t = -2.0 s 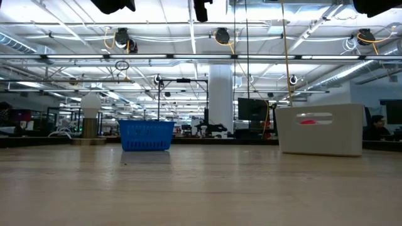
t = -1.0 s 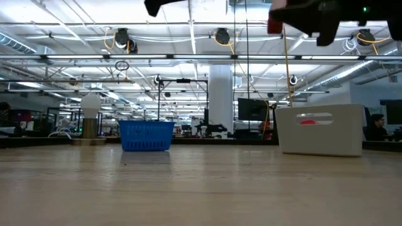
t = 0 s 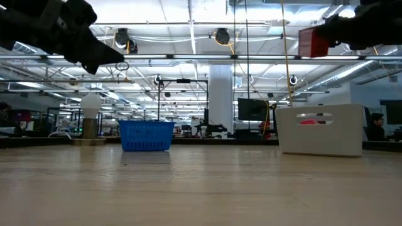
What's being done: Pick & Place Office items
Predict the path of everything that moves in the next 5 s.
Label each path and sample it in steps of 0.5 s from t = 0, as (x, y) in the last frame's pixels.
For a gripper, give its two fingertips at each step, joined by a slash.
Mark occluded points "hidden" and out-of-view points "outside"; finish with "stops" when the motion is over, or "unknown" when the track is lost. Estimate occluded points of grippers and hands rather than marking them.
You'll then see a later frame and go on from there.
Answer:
small red box: (313, 42) (325, 46) (326, 43) (327, 41) (312, 70) (318, 99) (322, 117) hidden hidden hidden hidden
robot's right gripper: (312, 40)/(301, 39) (328, 39)/(312, 47) (329, 38)/(315, 47) (333, 34)/(320, 44) (308, 56)/(305, 63) (308, 102)/(307, 105) (316, 126)/(317, 126) (308, 125)/(308, 125) (290, 72)/(290, 81) (287, 12)/(283, 20) (302, 37)/(301, 38)

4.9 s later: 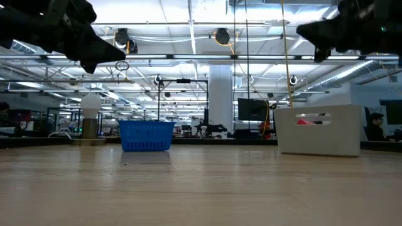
robot's left gripper: (126, 55)/(126, 54) (126, 50)/(125, 49) (119, 63)/(118, 63) (112, 63)/(111, 62) (93, 64)/(93, 64) (92, 32)/(92, 32) (95, 60)/(95, 60) (96, 64)/(96, 64) stops
robot's right gripper: (298, 29)/(297, 29) (309, 39)/(309, 39) (306, 58)/(306, 58) (303, 62)/(303, 62) (313, 55)/(313, 55) (306, 68)/(306, 68) (306, 70)/(306, 70) (307, 69)/(307, 69) (311, 65)/(311, 65) stops

